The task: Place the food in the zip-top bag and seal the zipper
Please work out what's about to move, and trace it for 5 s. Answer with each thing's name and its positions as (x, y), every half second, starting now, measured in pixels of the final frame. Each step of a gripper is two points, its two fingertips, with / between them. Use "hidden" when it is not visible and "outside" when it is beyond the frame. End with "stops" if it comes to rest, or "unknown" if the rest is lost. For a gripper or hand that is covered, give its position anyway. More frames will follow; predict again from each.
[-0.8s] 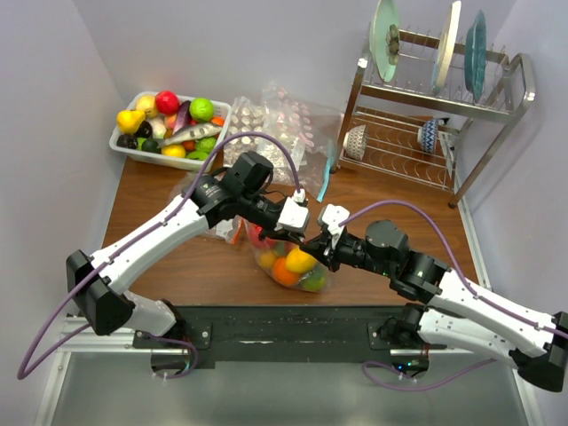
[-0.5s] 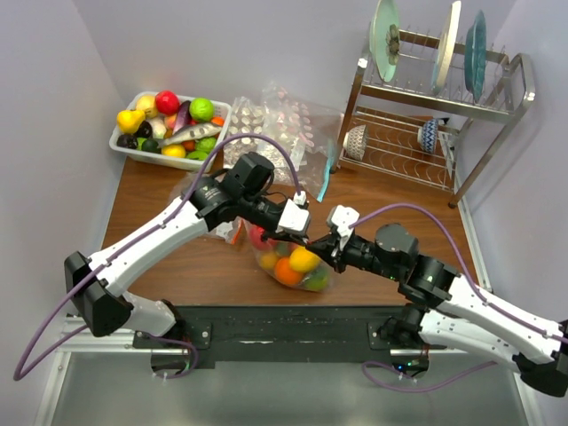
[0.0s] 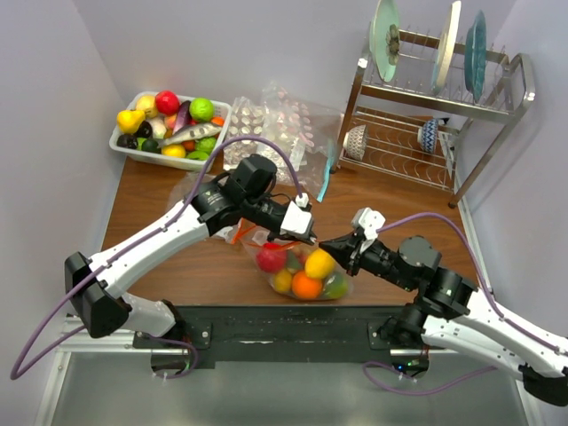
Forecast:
clear zip-top bag of fruit: (297, 265) (294, 262) (286, 260) (289, 263) (298, 263) (306, 255) (315, 243) (331, 234) (325, 237) (302, 246) (294, 246)
robot's left gripper: (314, 240)/(314, 240) (303, 237)/(303, 238) (305, 236)/(304, 236) (304, 240)/(304, 240) (309, 233)/(309, 234) (305, 225)/(305, 225) (292, 218)/(292, 219) (286, 217)/(286, 217) (277, 217)/(277, 217) (255, 197)/(273, 221) (227, 185)/(257, 200)
robot's right gripper: (320, 242)/(320, 242) (306, 252)/(317, 234) (301, 254)/(309, 235) (301, 246)/(301, 246) (314, 237)/(314, 237) (327, 228)/(327, 228) (351, 211)/(351, 211) (374, 201)/(374, 201) (386, 200)/(386, 200) (346, 199)/(379, 193) (340, 202)/(376, 198)

